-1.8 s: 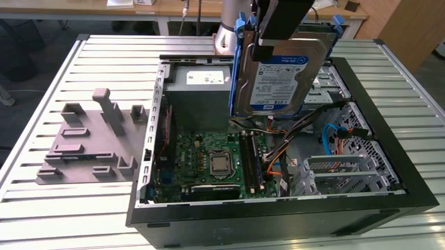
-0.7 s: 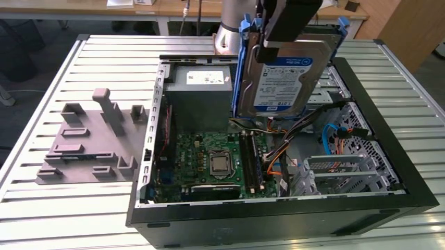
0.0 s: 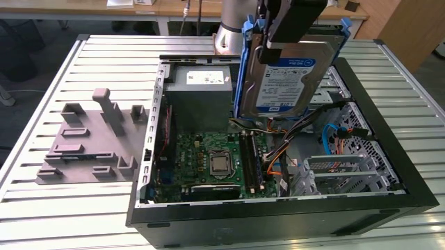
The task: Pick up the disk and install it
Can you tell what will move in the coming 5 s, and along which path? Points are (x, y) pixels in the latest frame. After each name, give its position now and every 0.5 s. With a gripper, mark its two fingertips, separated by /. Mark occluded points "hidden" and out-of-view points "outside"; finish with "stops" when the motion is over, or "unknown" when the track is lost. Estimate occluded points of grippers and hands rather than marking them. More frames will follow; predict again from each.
hard drive in blue caddy: (286, 73) (288, 74) (291, 75) (295, 77) (298, 81) (301, 85) (305, 88) (308, 91) (311, 94) (314, 98) (315, 101)
black robot gripper: (268, 63)/(266, 55) (271, 63)/(268, 55) (275, 64)/(272, 57) (279, 66)/(276, 59) (281, 71)/(279, 63) (285, 75)/(282, 67) (288, 79)/(285, 71) (292, 82)/(289, 74) (296, 86)/(293, 78) (299, 90)/(295, 82) (300, 94)/(297, 85)

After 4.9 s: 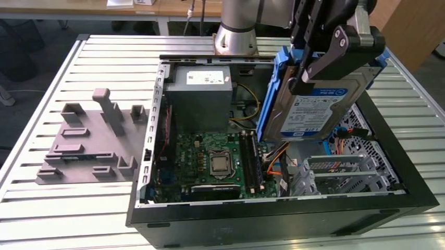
hard drive in blue caddy: (315, 101) (315, 101) (315, 101) (317, 101) (323, 102) (327, 107) (333, 113) (339, 118) (345, 124) (353, 127) (361, 128)
black robot gripper: (300, 94)/(297, 85) (300, 94)/(297, 85) (300, 94)/(297, 85) (302, 94)/(299, 85) (309, 96)/(305, 87) (312, 102)/(308, 93) (317, 108)/(313, 99) (322, 114)/(318, 105) (328, 120)/(323, 111) (337, 124)/(332, 114) (348, 126)/(342, 116)

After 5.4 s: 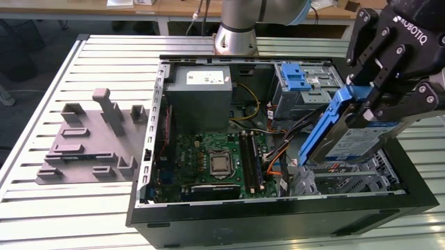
hard drive in blue caddy: (368, 129) (373, 130) (376, 132) (376, 133) (376, 135) (374, 137) (372, 139) (368, 144) (360, 152) (349, 160) (338, 168)
black robot gripper: (356, 127)/(350, 117) (362, 128)/(356, 118) (366, 130)/(360, 119) (368, 131)/(362, 121) (369, 133)/(363, 123) (367, 134)/(361, 124) (365, 136)/(359, 126) (364, 138)/(355, 124) (364, 141)/(351, 118) (359, 140)/(349, 122) (354, 139)/(348, 129)

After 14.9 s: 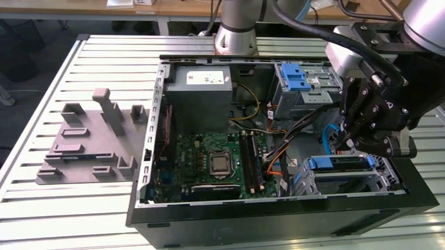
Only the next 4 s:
black robot gripper: (341, 149)/(339, 147) (341, 150)/(339, 147) (341, 151)/(339, 148) (340, 151)/(338, 148) (339, 153)/(337, 150) (338, 155)/(336, 152) stops

